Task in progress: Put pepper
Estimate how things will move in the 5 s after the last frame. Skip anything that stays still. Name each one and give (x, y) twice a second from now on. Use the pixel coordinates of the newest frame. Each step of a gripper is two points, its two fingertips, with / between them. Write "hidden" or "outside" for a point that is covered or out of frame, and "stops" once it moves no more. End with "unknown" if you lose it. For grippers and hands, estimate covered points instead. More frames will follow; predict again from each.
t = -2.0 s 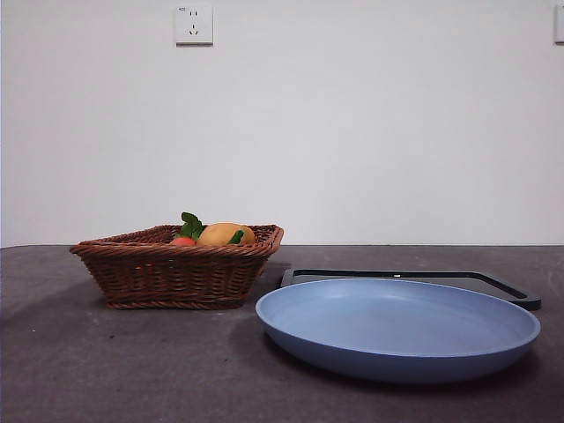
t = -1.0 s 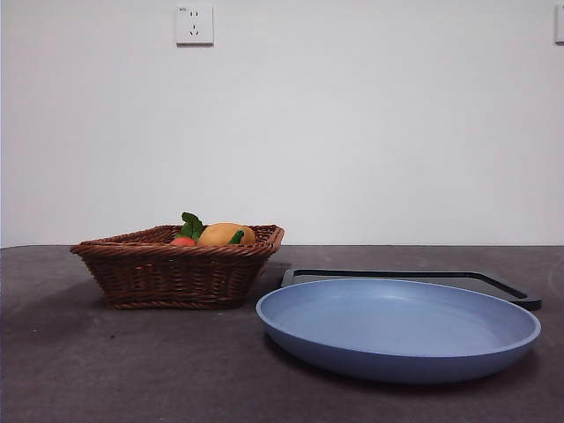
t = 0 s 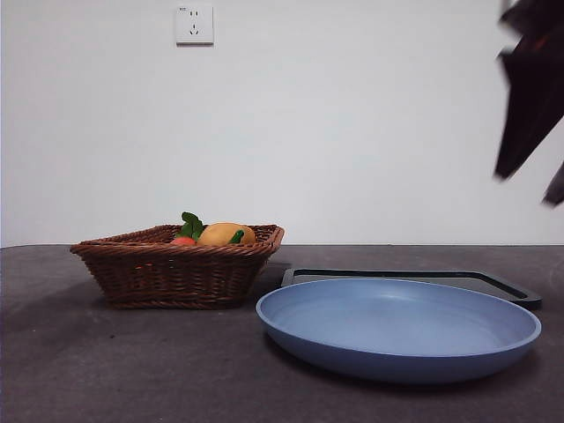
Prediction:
blue plate: (398, 330) (398, 330) (398, 326) (418, 210) (448, 132) (451, 126) (450, 124) (442, 137) (406, 197) (344, 227) (346, 228)
long green pepper: (189, 263) (189, 263) (189, 263) (189, 263) (189, 263) (189, 263) (190, 263) (198, 235) (235, 146) (314, 162) (340, 201)
left gripper: outside outside outside (68, 87)/(109, 46) (157, 172)/(201, 159) (171, 257)/(212, 257) (169, 275)/(201, 277) (179, 246)/(195, 250) (220, 161)/(240, 160) (293, 183)/(320, 174) (300, 210)/(335, 205)
right gripper: (500, 178)/(547, 204) (475, 308)/(518, 321) (483, 301)/(502, 310) (506, 187)/(517, 196) (548, 116)/(559, 126) (551, 109)/(562, 120) (548, 107)/(559, 118) (539, 121)/(549, 131) (496, 185)/(503, 192) (437, 222)/(443, 227) (440, 223)/(446, 227)

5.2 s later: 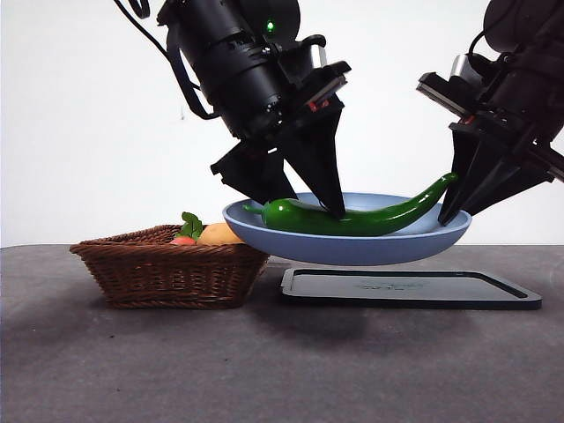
blue plate: (347, 228) (382, 230) (403, 247) (405, 271) stops
long green pepper: (350, 216) (394, 219) (415, 240) (412, 267) stops
left gripper: (302, 219)/(340, 217) (296, 125)/(327, 104) outside outside outside outside outside outside outside outside outside
right gripper: (441, 223)/(447, 227) (476, 223)/(482, 227) (490, 240)/(496, 247) (482, 260)/(492, 269) (474, 238)/(500, 248) outside outside outside outside outside outside

